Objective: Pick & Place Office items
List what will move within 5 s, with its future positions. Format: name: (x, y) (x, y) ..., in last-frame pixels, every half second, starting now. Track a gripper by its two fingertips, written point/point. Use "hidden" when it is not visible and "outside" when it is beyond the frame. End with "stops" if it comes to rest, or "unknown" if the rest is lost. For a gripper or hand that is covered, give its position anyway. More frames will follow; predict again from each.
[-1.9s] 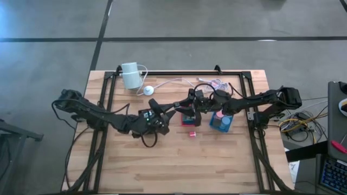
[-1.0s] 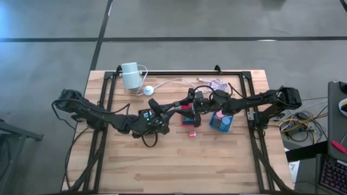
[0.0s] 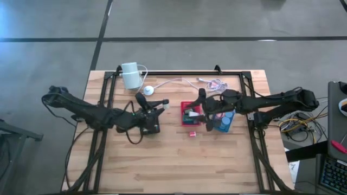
small white spool: (166, 105) (155, 111) (145, 118) (142, 120) (141, 121) (141, 121) (136, 111) (135, 109) (138, 115) (143, 119) (149, 120)
robot's left gripper: (164, 102)/(166, 107) (152, 110)/(153, 116) (143, 115)/(143, 122) (139, 117)/(139, 123) (139, 118)/(139, 124) (139, 118)/(139, 124) (135, 108)/(136, 114) (132, 105)/(133, 111) (137, 113)/(137, 119) (141, 115)/(142, 121) (144, 118)/(144, 123)
robot's right gripper: (187, 116)/(185, 107) (200, 112)/(200, 104) (211, 111)/(211, 108) (213, 114)/(213, 113) stops

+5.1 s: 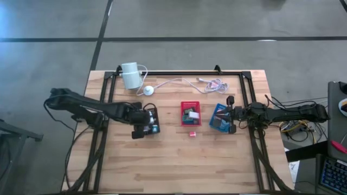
robot's right gripper: (214, 115)/(214, 114) (214, 115)/(214, 114) (214, 115)/(214, 114) (214, 115)/(214, 114) (214, 115)/(214, 114) (214, 115)/(214, 114) (214, 113)/(214, 112) (214, 113)/(214, 112) (214, 110)/(214, 109) (207, 111)/(207, 110) (191, 127)/(191, 124)

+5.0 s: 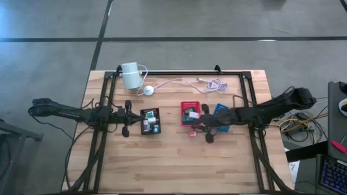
small pink spool: (192, 134) hidden hidden hidden hidden hidden hidden hidden (218, 116) stops
robot's right gripper: (191, 127)/(191, 124) (185, 140)/(184, 133) (192, 142)/(190, 133) (193, 139)/(192, 131) (193, 140)/(192, 133) (192, 140)/(191, 135) (184, 142)/(183, 138) (200, 130)/(199, 125) (216, 119)/(215, 115) stops

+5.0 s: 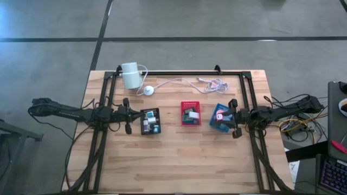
small pink spool: (220, 117) (219, 116) (219, 114) (220, 113) (217, 111) (205, 111) (187, 110) (179, 111) stops
robot's left gripper: (144, 114)/(144, 114) (144, 113)/(144, 114) (151, 113)/(151, 113) (165, 111)/(165, 114) (177, 110)/(178, 119) (179, 106)/(180, 116) (177, 108)/(179, 117) (177, 107)/(179, 116) (176, 106)/(178, 115) stops
robot's right gripper: (218, 120)/(217, 115) (217, 119)/(217, 114) (217, 118)/(217, 113) (217, 117)/(217, 112) (218, 115)/(217, 110) (204, 114)/(204, 109) (186, 112)/(186, 108) (178, 114)/(177, 110) (176, 115)/(175, 110) (176, 115)/(175, 110) (176, 115)/(175, 107)

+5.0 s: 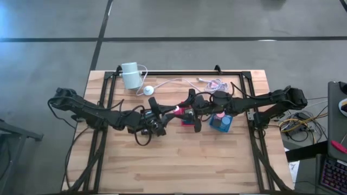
small pink spool: (177, 110) (171, 109) (164, 109) (156, 112) (148, 115) (141, 118) (141, 118) (142, 118) (143, 118) stops
robot's left gripper: (176, 108)/(177, 113) (175, 106)/(176, 111) (163, 106)/(164, 113) (151, 112)/(151, 119) (143, 114)/(143, 120) (141, 116)/(141, 122) (141, 116)/(141, 122) (140, 112)/(140, 118) (140, 110)/(141, 116) (143, 116)/(143, 122) (144, 117)/(145, 123)
robot's right gripper: (176, 115)/(175, 107) (178, 115)/(176, 105) (195, 114)/(194, 104) (211, 113)/(210, 110) (215, 113)/(215, 113) stops

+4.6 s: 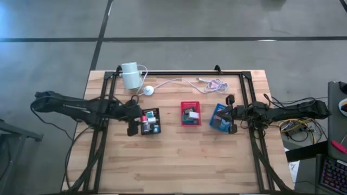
robot's left gripper: (143, 117)/(143, 123) (144, 118)/(144, 123) (145, 117)/(146, 124) (146, 114)/(146, 122) (142, 112)/(142, 115) (136, 116)/(136, 116) stops
robot's right gripper: (214, 113)/(214, 113) (214, 113)/(214, 113) (214, 113)/(214, 113) (214, 113)/(214, 113) (214, 113)/(214, 113) (214, 112)/(214, 112) (218, 109)/(218, 109) (221, 110)/(221, 110) stops

